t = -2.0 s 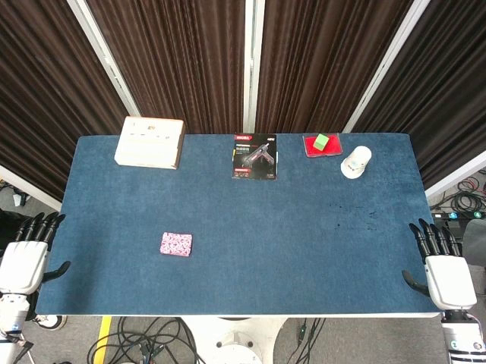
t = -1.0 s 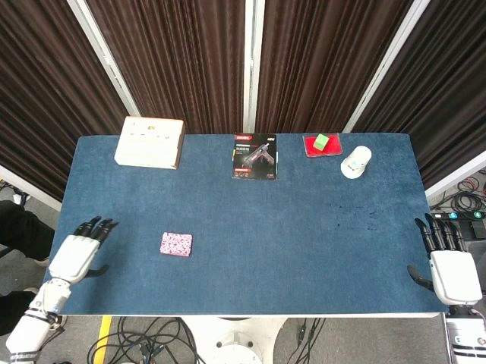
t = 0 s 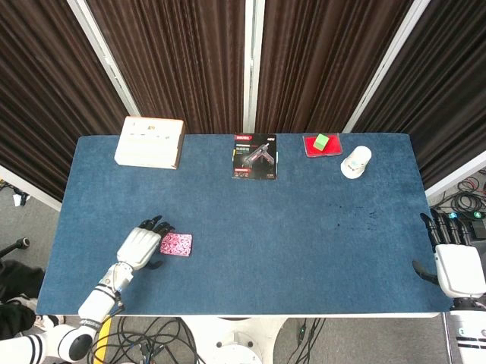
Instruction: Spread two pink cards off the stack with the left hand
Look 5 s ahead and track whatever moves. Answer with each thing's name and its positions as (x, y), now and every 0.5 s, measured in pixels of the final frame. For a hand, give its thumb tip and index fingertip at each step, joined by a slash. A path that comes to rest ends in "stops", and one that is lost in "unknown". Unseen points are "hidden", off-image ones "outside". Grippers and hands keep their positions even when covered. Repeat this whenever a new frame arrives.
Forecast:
pink patterned card: (176, 244) (176, 244) (176, 244) (176, 244) (176, 244) (176, 244) (176, 244) (176, 244) (177, 243) (175, 239) (161, 222)
left hand: (162, 262)/(174, 228) (165, 258)/(176, 227) (168, 257)/(178, 227) (170, 256)/(179, 228) (172, 256)/(180, 229) (172, 256)/(181, 229) (173, 256)/(181, 230) (173, 256)/(181, 230) (173, 255)/(181, 230) (171, 251)/(178, 226) (156, 235)/(163, 210)

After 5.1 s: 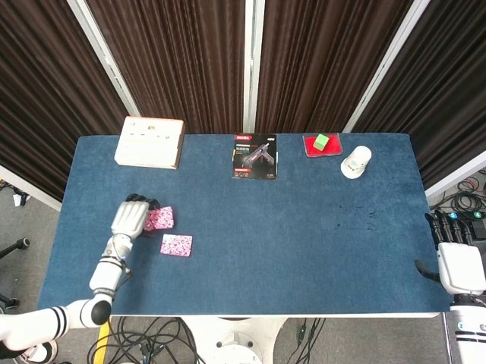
pink patterned card: (158, 218) (142, 211) (147, 209) stops
left hand: (153, 231)/(159, 206) (138, 225)/(141, 199) (150, 232)/(154, 203) (160, 253)/(170, 221) (165, 258)/(174, 227) (168, 258)/(177, 229) (170, 257)/(178, 230) stops

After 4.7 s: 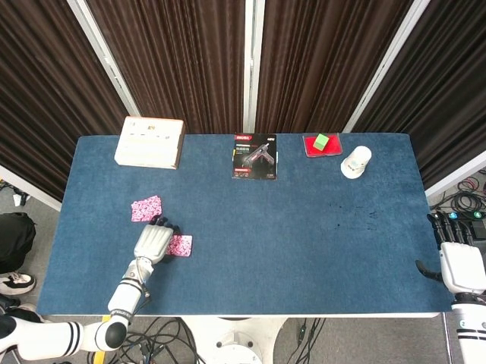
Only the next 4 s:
pink patterned card: (176, 245) (178, 245) (177, 244) (171, 239) (157, 235) (138, 239) (133, 248) stops
left hand: (172, 256)/(179, 231) (173, 256)/(179, 231) (172, 256)/(178, 231) (166, 251)/(172, 225) (151, 249)/(157, 222) (134, 253)/(138, 226) (130, 261)/(133, 235) (130, 260)/(134, 226) (119, 243)/(117, 203)

